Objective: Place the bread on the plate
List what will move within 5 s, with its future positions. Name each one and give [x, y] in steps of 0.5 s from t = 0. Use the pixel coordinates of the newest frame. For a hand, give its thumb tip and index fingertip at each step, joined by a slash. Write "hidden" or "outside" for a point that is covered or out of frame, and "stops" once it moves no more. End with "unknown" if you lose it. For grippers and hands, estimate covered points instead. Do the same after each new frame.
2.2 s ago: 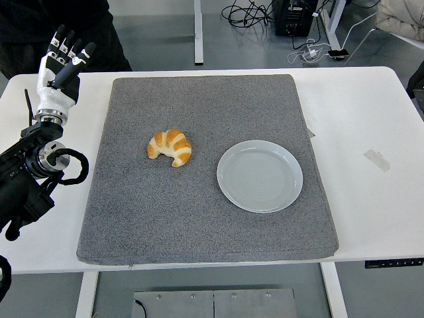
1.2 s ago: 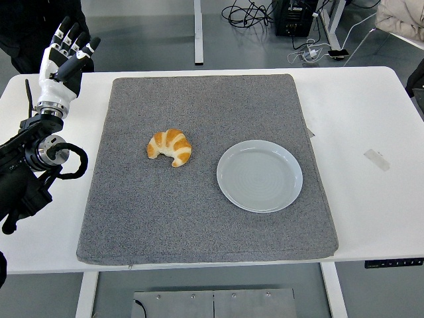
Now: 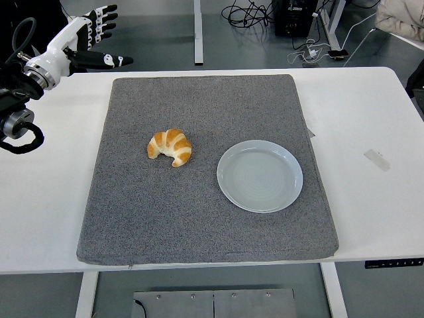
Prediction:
golden croissant: [171, 146] [171, 146] [171, 146] [171, 146] [171, 146] [171, 146] [171, 146] [171, 148] [170, 150] [175, 123] [199, 124]
white and black robot hand: [132, 60]/[117, 15] [163, 95]/[167, 31] [166, 126]/[191, 70] [161, 144]/[195, 98] [156, 155]/[192, 114] [160, 157]/[196, 118] [165, 161]/[200, 124] [169, 162]/[197, 134] [172, 161]/[191, 146] [177, 135]/[196, 120] [200, 136]/[220, 121]

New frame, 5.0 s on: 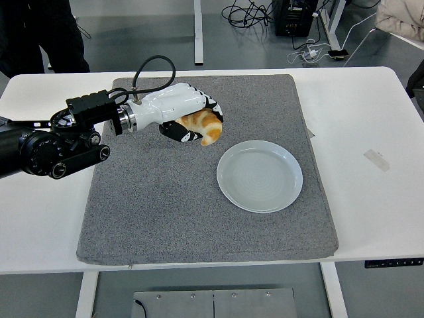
golden croissant: [201, 124] [224, 134] [250, 154] [253, 169] [241, 170] [238, 169] [244, 168] [249, 170] stops
white and black robot hand: [202, 136]/[223, 121] [224, 146]/[246, 132] [249, 165]/[273, 152] [251, 178]/[276, 168] [240, 178]/[263, 167] [237, 177]/[259, 166] [243, 176]/[266, 165] [253, 176]/[286, 151] [262, 159]/[296, 110] [248, 92]/[246, 29] [181, 43]/[145, 3]

